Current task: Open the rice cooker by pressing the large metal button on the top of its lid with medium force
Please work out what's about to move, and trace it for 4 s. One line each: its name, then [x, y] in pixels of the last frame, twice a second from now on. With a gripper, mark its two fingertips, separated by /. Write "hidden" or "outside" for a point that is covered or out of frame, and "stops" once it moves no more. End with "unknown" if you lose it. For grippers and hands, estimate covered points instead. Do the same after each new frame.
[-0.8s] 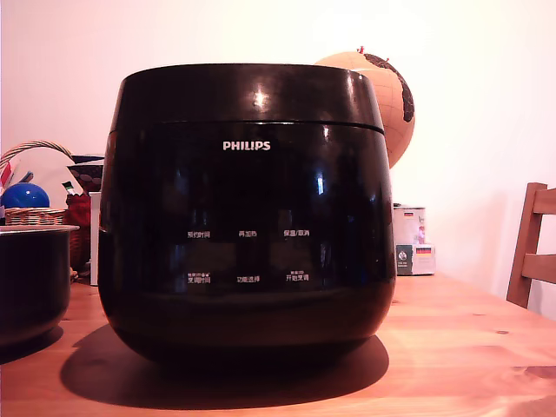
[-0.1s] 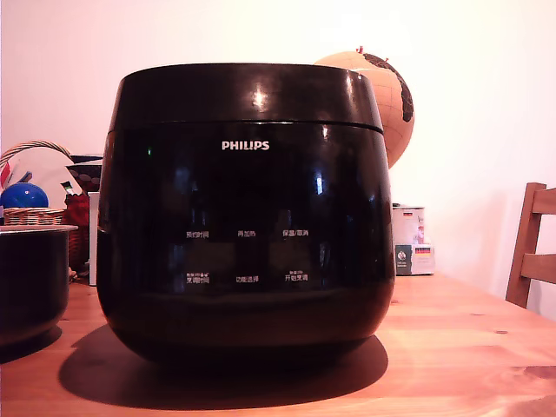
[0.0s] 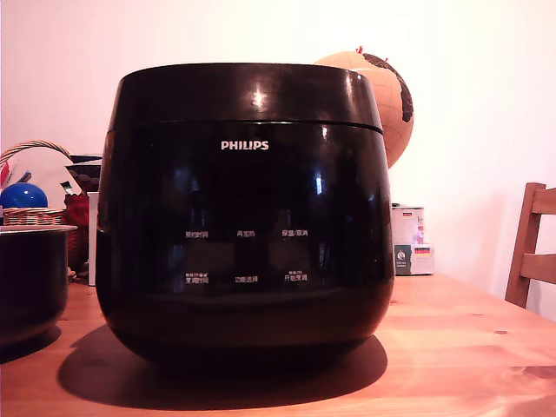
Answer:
black rice cooker lid: [247, 96] [247, 96] [247, 96] [247, 96] [247, 96] [247, 96] [246, 87] [246, 70] [247, 63]
black robot gripper: outside outside outside [242, 36]/[242, 30] [253, 58]/[252, 52] [264, 79]/[261, 74] [240, 64]/[238, 59] [174, 44]/[173, 38] [133, 53]/[133, 47]

